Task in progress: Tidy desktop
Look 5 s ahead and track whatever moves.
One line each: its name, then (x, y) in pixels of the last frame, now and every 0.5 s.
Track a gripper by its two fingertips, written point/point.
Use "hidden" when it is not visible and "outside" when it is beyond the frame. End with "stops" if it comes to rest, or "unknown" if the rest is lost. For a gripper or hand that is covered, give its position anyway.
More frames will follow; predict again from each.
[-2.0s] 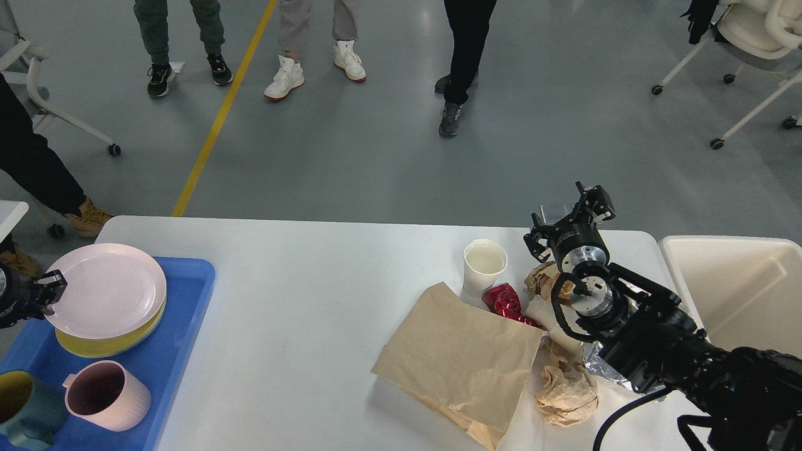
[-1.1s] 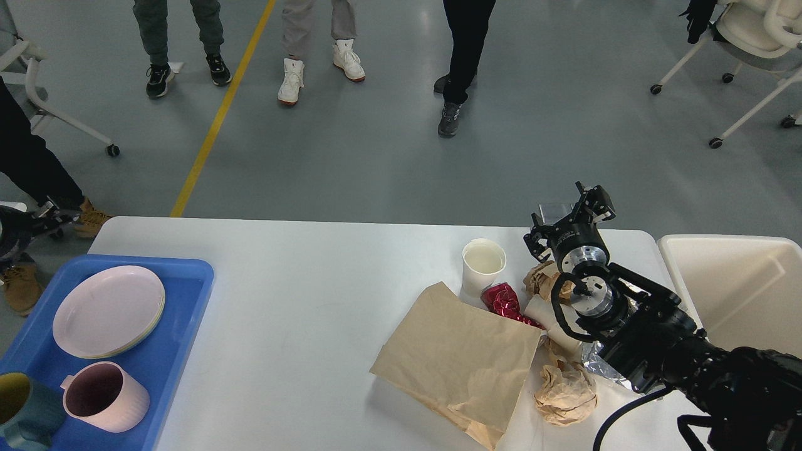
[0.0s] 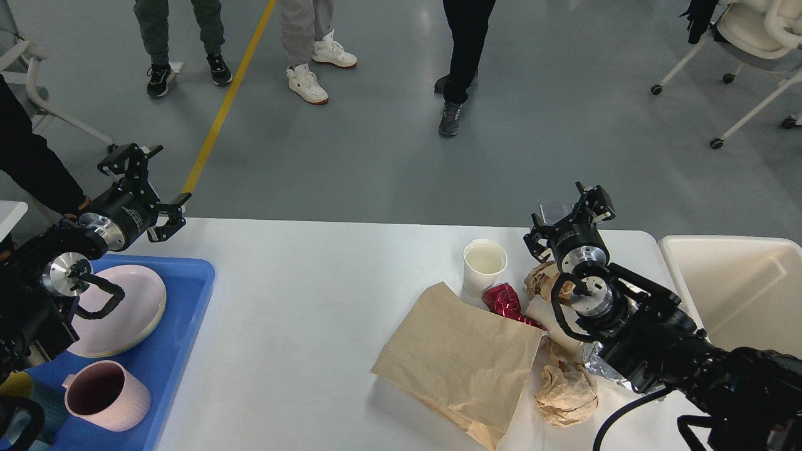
robot's left gripper: (158, 152)/(182, 195) (127, 109)/(172, 142) (143, 126)/(187, 156) stops
robot's right gripper: (579, 184)/(540, 212) (579, 184)/(540, 212) (579, 184)/(540, 212) (579, 184)/(540, 212) (579, 184)/(540, 212) (565, 178)/(525, 206) (616, 126)/(571, 156) (715, 66)/(659, 102) (585, 102)/(589, 146) (577, 193)/(619, 218) (526, 208)/(582, 226)

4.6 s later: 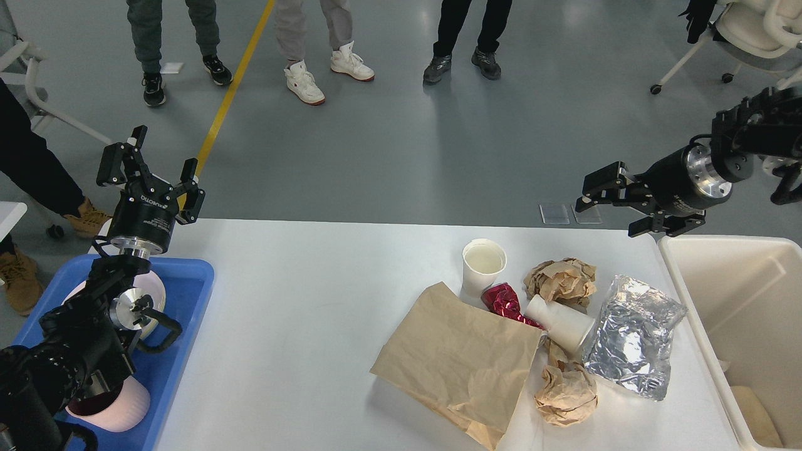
flat brown paper bag: (459, 362) (459, 362) (459, 362) (459, 362) (458, 362) (456, 342) (456, 294) (503, 174) (637, 115) (781, 228) (783, 360)
robot's right gripper: (573, 201)/(620, 223) (518, 208)/(575, 223) (490, 310)/(540, 329) (499, 328)/(544, 346) (496, 340)/(521, 351) (499, 348)/(499, 348) (496, 279)/(496, 279) (568, 114)/(568, 114) (700, 83)/(700, 83) outside outside

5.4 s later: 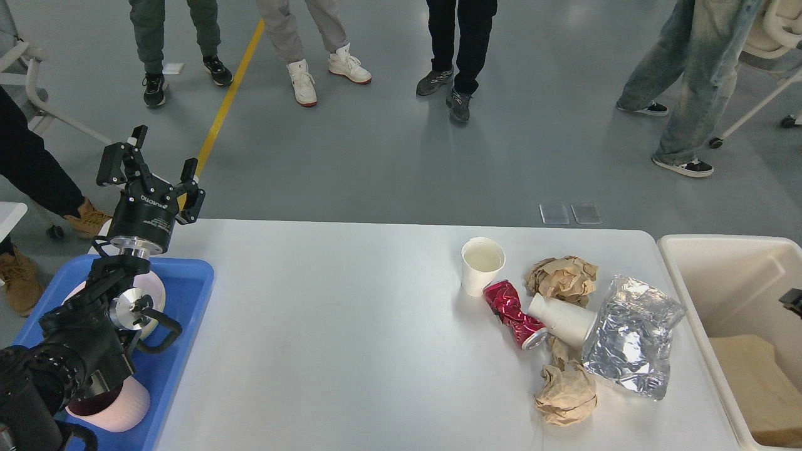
white paper cup: (484, 267) (484, 267) (484, 267) (484, 267) (484, 267) (484, 267) (482, 262) (480, 257) (501, 221) (590, 156) (711, 160)
robot's right gripper: (780, 293)/outside (647, 195)/(695, 214) (564, 149)/(617, 166) (536, 161)/(593, 175) (493, 233)/(539, 242) (483, 248)/(526, 256) (503, 269)/(506, 269) (500, 264)/(500, 264) (511, 213)/(511, 213) (593, 94)/(593, 94) (744, 173)/(744, 173)

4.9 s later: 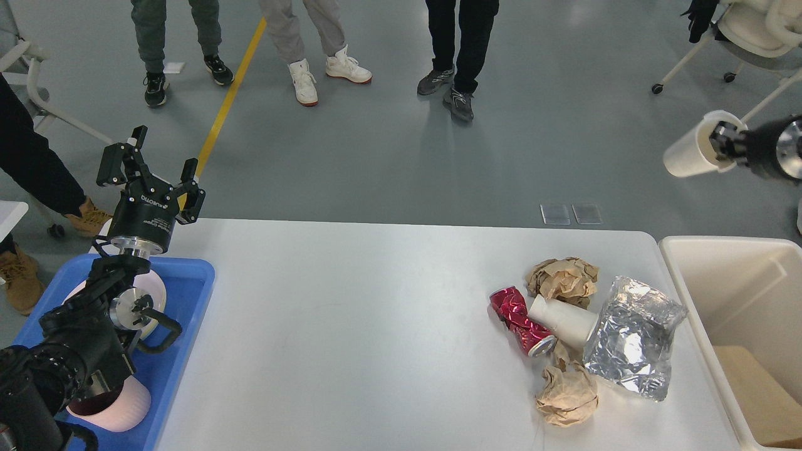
white paper cup: (703, 145) (778, 286) hidden hidden hidden hidden hidden hidden hidden hidden hidden
silver foil bag: (634, 337) (634, 337) (634, 337) (634, 337) (634, 337) (634, 337) (634, 337) (634, 337) (634, 337) (646, 342) (669, 314)
robot's right gripper: (727, 154)/(727, 154) (793, 287)/outside (772, 291)/outside (668, 183)/(719, 209) (604, 143)/(660, 169) (611, 170)/(670, 192) (662, 282)/(716, 305) (662, 322)/(714, 346) (660, 330)/(699, 347) (675, 343)/(680, 345) (699, 322)/(699, 322)

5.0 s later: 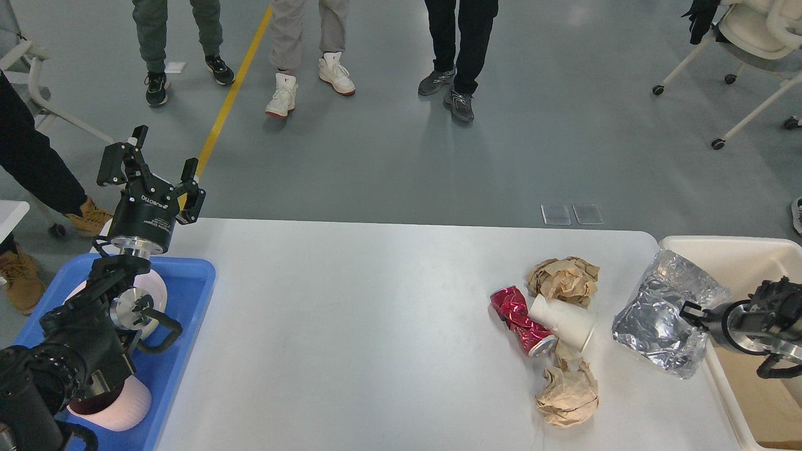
silver foil bag: (669, 313) (711, 188) (734, 116) (786, 227) (769, 357) (733, 382) stops
robot's right gripper: (701, 321)/(701, 321) (744, 200)/(744, 200) (745, 115)/(745, 115) outside outside (724, 207)/(775, 233) (564, 168)/(615, 181) (534, 129)/(594, 141) (532, 112)/(594, 125) (576, 225)/(625, 242) (567, 244)/(610, 263)

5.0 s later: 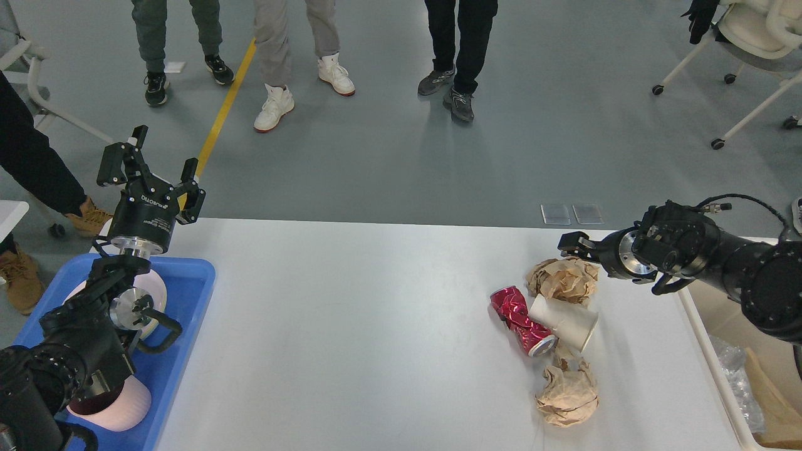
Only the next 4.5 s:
crumpled brown paper ball: (561, 282) (561, 282) (559, 281) (559, 279) (575, 223) (608, 139) (707, 146) (774, 226) (787, 314) hidden
robot's right gripper: (566, 244)/(609, 263) (555, 257)/(596, 276) (559, 272)/(572, 278) (565, 273)/(565, 273) (582, 222)/(582, 222) (625, 111)/(625, 111) (714, 127)/(714, 127) outside (778, 292)/outside (723, 265)/(771, 294)

